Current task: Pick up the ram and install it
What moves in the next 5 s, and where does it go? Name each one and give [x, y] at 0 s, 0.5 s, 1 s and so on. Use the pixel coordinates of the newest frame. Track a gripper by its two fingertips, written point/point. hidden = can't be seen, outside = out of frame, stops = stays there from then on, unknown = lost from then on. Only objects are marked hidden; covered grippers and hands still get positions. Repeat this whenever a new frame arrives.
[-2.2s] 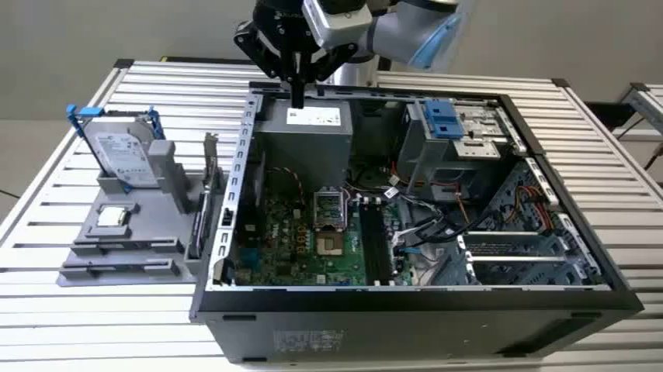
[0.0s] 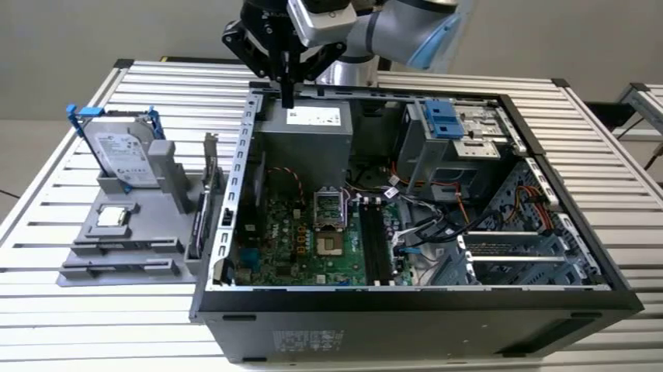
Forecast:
gripper: [289, 104]/[289, 104] [284, 104]/[284, 104] [279, 104]/[279, 104] [275, 104]/[275, 104] [271, 104]/[271, 104] [268, 104]/[268, 104] [264, 104]/[264, 104] [260, 103]/[260, 103] [256, 103]/[256, 103] [253, 103]/[253, 103] [249, 103]/[249, 103]

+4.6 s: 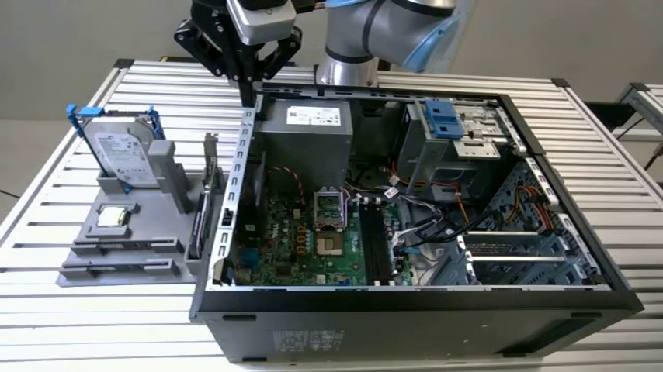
gripper: [252, 103]/[252, 103] [248, 103]/[248, 103] [245, 103]/[245, 103] [241, 103]/[241, 103] [237, 103]/[237, 103] [234, 103]/[234, 103] [230, 103]/[230, 103] [226, 102]/[226, 102] [222, 102]/[222, 102] [218, 102]/[218, 102] [214, 102]/[214, 102]

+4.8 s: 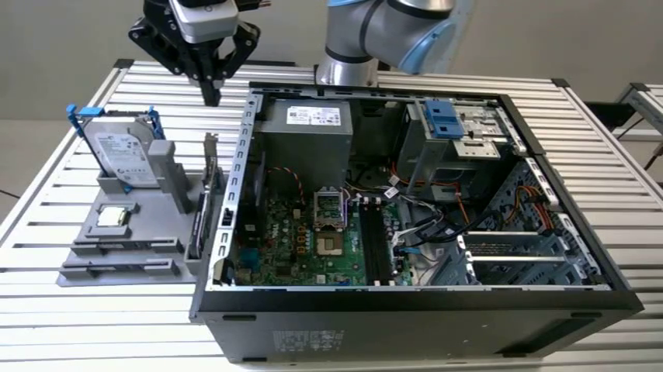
gripper: [215, 102]/[215, 102] [211, 102]/[211, 102] [207, 102]/[207, 102] [203, 102]/[203, 102] [199, 102]/[199, 102] [195, 102]/[195, 102] [191, 101]/[191, 101] [187, 101]/[187, 101] [183, 101]/[183, 101] [179, 101]/[179, 101] [175, 101]/[175, 101]

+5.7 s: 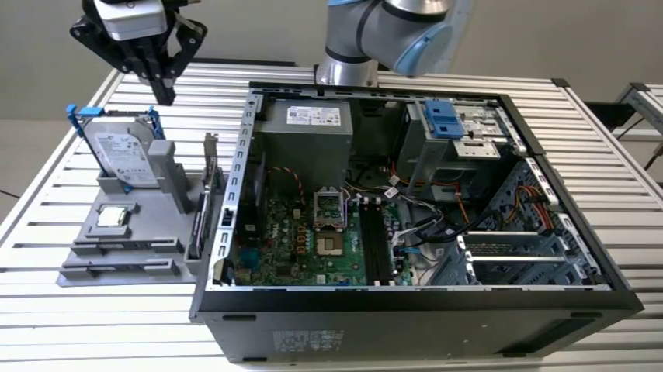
gripper: [169, 101]/[169, 101] [165, 101]/[165, 101] [161, 101]/[161, 101] [156, 101]/[156, 101] [152, 100]/[152, 100] [148, 100]/[148, 100] [144, 100]/[144, 100] [140, 100]/[140, 100] [136, 100]/[136, 100] [131, 100]/[131, 100] [127, 100]/[127, 100]

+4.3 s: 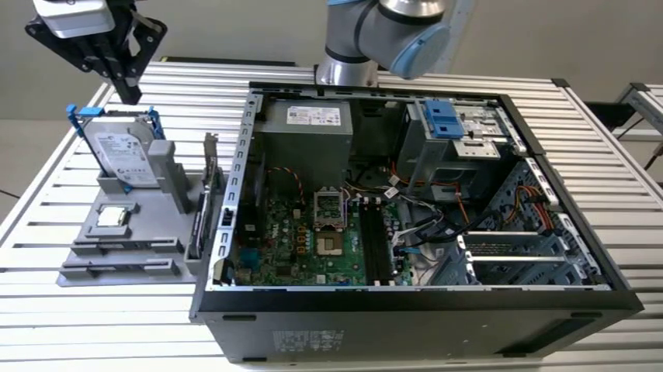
gripper: [133, 100]/[133, 100] [129, 100]/[129, 100] [125, 100]/[125, 100] [121, 100]/[121, 100] [116, 99]/[116, 99] [112, 99]/[112, 99] [108, 99]/[108, 99] [104, 99]/[104, 99] [99, 99]/[99, 99] [95, 99]/[95, 99] [92, 99]/[92, 99]

